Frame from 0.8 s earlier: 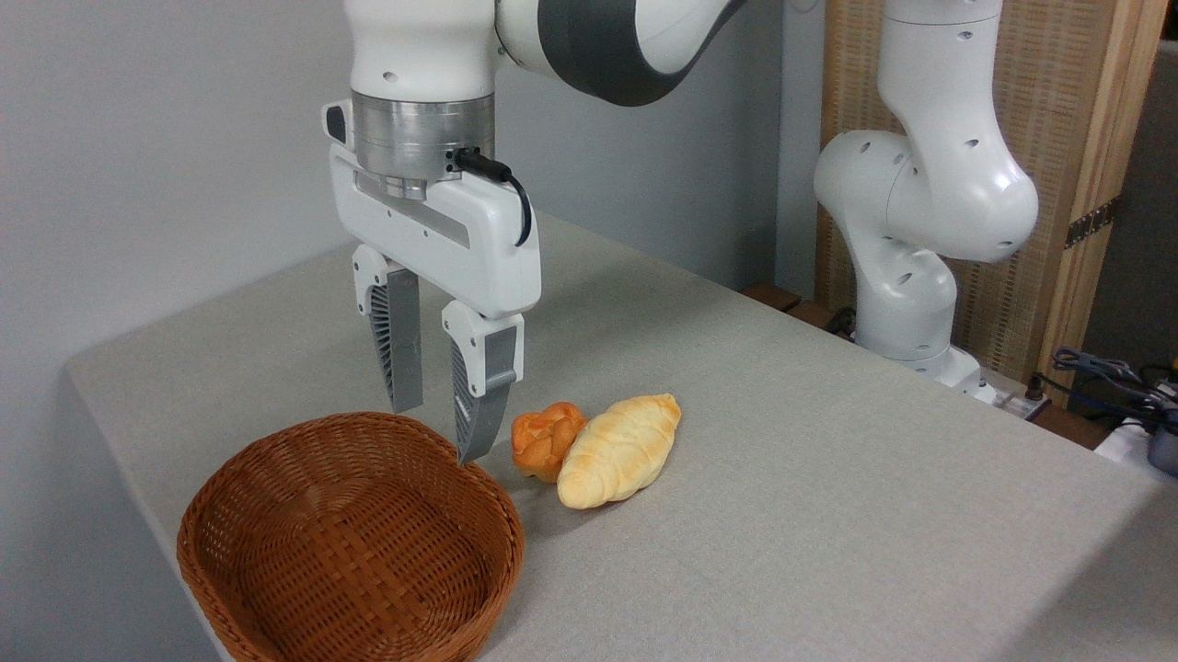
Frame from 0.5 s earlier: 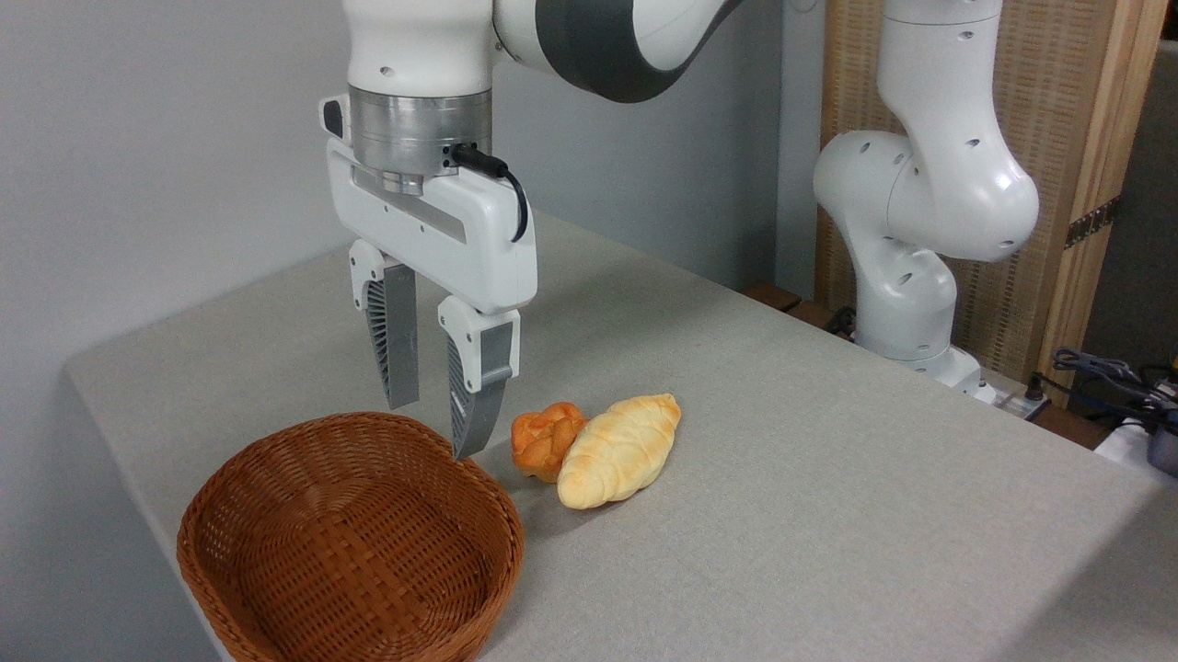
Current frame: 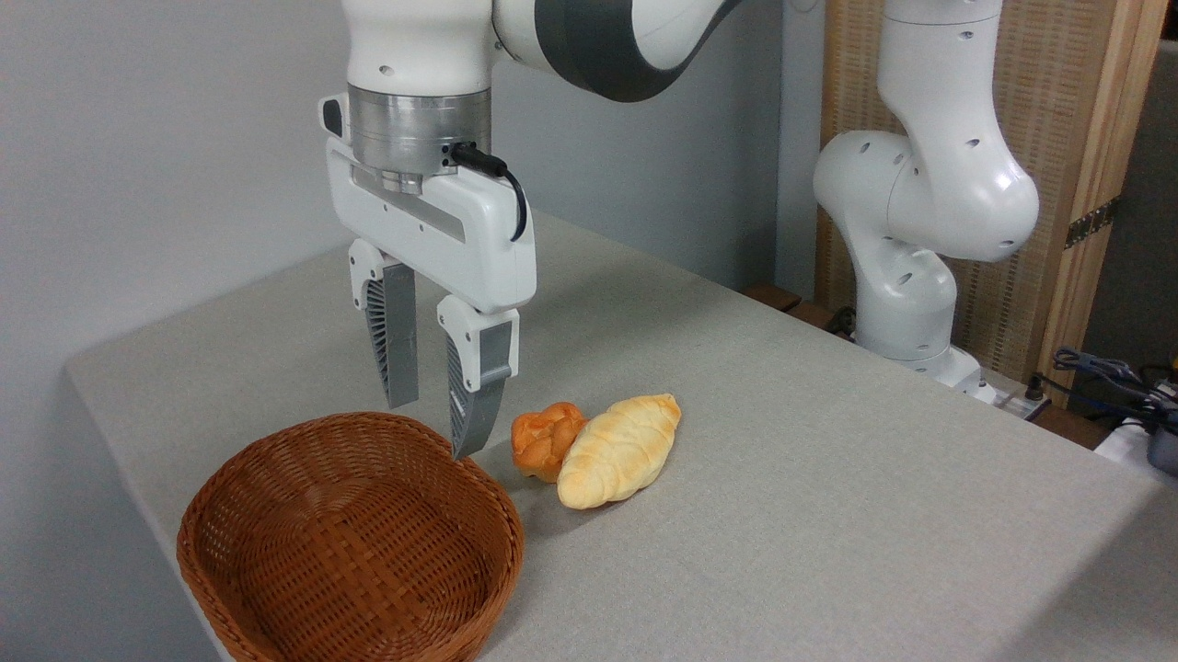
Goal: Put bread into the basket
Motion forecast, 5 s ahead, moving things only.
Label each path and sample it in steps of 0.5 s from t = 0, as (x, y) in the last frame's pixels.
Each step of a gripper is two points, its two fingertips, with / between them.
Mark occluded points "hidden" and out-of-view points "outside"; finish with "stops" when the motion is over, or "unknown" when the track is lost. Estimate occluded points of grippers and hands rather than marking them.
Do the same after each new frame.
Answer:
long pale yellow bread: (618, 451) (618, 451) (618, 451) (618, 451) (618, 451) (620, 451) (622, 451) (622, 452) (619, 454) (573, 441) (496, 434)
robot gripper: (403, 403)/(468, 454) (409, 403)/(473, 454) (469, 395)/(537, 445) (517, 416)/(583, 460) (564, 437)/(629, 474) (586, 449)/(648, 483) (590, 453)/(643, 482) (595, 456)/(637, 479) (595, 455)/(625, 472) (548, 432)/(577, 452) (471, 416)/(501, 441)

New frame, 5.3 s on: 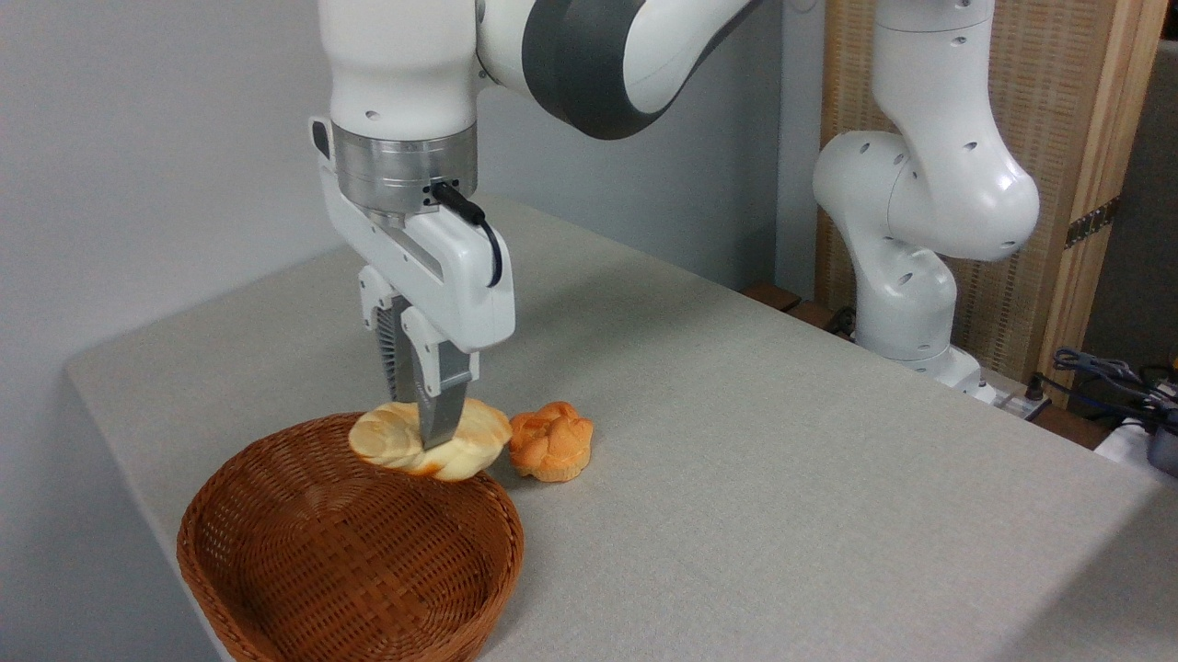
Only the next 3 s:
long pale yellow bread: (431, 440) (390, 462) (418, 587) stops
robot gripper: (407, 417)/(438, 445) (370, 438)/(399, 471) (359, 428)/(407, 480) (392, 420)/(454, 478) (412, 412)/(480, 470) (410, 401)/(475, 453) (409, 395)/(471, 443)

